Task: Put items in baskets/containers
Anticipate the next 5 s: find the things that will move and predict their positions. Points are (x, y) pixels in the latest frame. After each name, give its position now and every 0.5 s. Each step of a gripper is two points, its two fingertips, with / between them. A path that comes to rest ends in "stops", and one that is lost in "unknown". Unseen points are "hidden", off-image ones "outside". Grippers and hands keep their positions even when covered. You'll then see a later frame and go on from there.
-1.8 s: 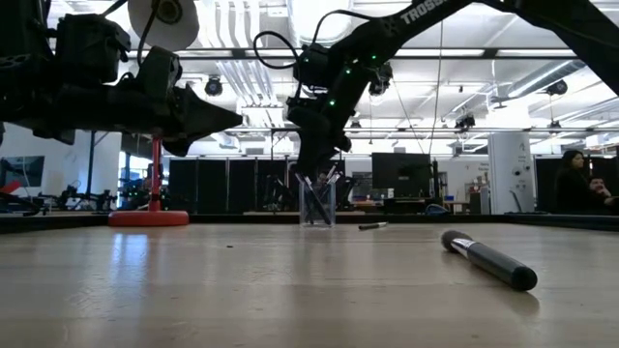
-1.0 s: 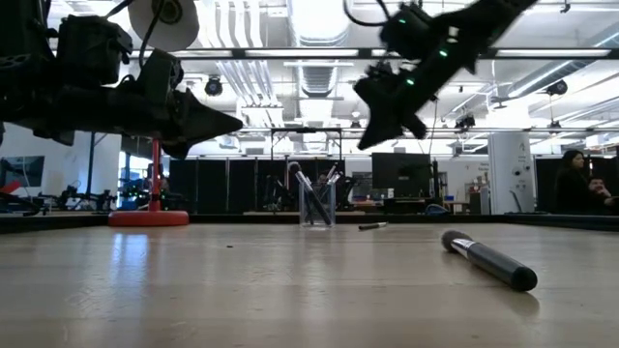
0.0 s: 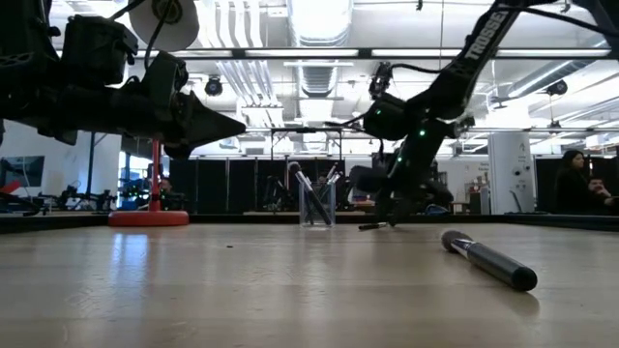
slim black makeup brush: (373, 226) (382, 226) (403, 224) (372, 186) (340, 147) (313, 149) (308, 164) (309, 187) (309, 192) stops
robot's right gripper: (377, 223)/(390, 225) (372, 225)/(377, 225) (372, 222)/(373, 222) (367, 166)/(367, 166) (327, 105)/(327, 105) (296, 120)/(297, 120) (293, 141)/(293, 141) (294, 153)/(297, 154) (300, 148)/(303, 148) (341, 145)/(341, 145) (414, 165)/(414, 165)

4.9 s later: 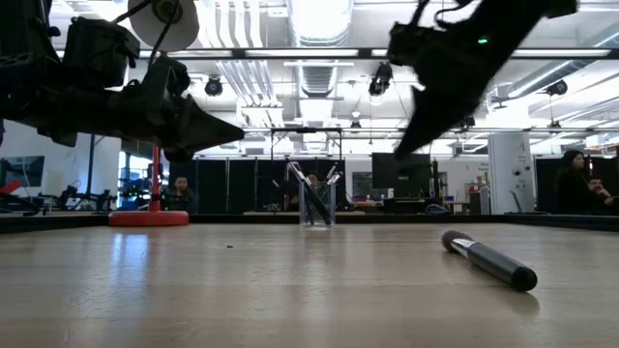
robot's left gripper: (242, 136)/(242, 136) (249, 148)/(249, 148) (256, 158)/(256, 158) (256, 161)/(256, 161) (254, 166)/(254, 166) stops
robot's right gripper: (397, 157)/(397, 157) (470, 201)/(462, 204) (466, 232)/(456, 234) (467, 245)/(466, 245) (516, 198)/(501, 201) (532, 249)/(500, 243) (504, 245)/(495, 244) (475, 227)/(475, 227) (500, 226)/(472, 224) (510, 238)/(475, 234) (504, 240)/(476, 236)

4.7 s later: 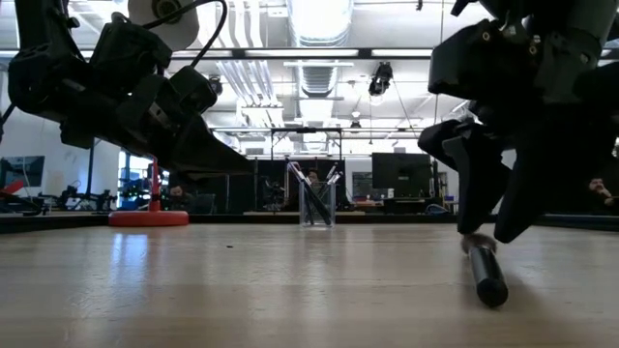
large black makeup brush: (486, 269) (487, 270) (428, 239) (368, 209) (318, 164) (297, 118) (297, 110) (299, 113) (308, 132) (319, 146) (318, 154)
robot's left gripper: (250, 169)/(250, 169) (250, 169)/(250, 169) (250, 169)/(250, 169) (254, 163)/(254, 163) (279, 118)/(276, 106) (291, 101)/(288, 87) (302, 75)/(299, 62) (307, 69)/(307, 65) (303, 100)/(304, 98) (322, 127)/(324, 125) (313, 122)/(315, 120)
robot's right gripper: (505, 237)/(473, 233) (504, 241)/(479, 238) (498, 244)/(486, 243) (411, 191)/(411, 191) (343, 107)/(343, 107) (317, 63)/(317, 63) (310, 52)/(310, 52) (318, 50)/(318, 49) (364, 88)/(364, 86) (376, 104)/(377, 104) (380, 109)/(380, 109)

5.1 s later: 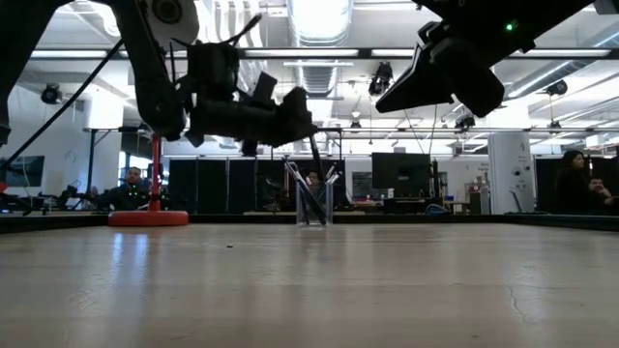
large black makeup brush: (316, 156) (310, 172) (311, 189) stops
robot's left gripper: (313, 131)/(315, 129) (306, 148)/(311, 145) (304, 145)/(312, 139) (292, 140)/(292, 140) (312, 173)/(312, 173) (298, 160)/(298, 160) (299, 154)/(299, 154) (274, 130)/(274, 130) (243, 128)/(243, 128) (225, 121)/(225, 121) (202, 114)/(202, 114)
robot's right gripper: (380, 109)/(380, 109) (380, 109)/(380, 109) (381, 110)/(381, 110) (356, 132)/(356, 132) (351, 124)/(351, 124) (355, 130)/(355, 130) (354, 128)/(354, 128) (352, 129)/(352, 129) (382, 102)/(382, 102) (428, 92)/(428, 92) (442, 106)/(442, 106)

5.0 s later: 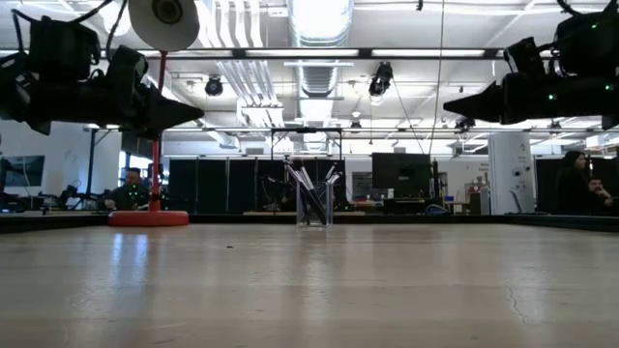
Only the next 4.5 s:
robot's left gripper: (202, 114)/(202, 114) (192, 112)/(192, 112) (170, 106)/(170, 106) (165, 106)/(165, 106) (166, 113)/(166, 113) stops
robot's right gripper: (442, 106)/(442, 106) (454, 112)/(454, 112) (471, 95)/(471, 95) (472, 102)/(472, 102) (468, 132)/(468, 132) (467, 140)/(467, 140) stops

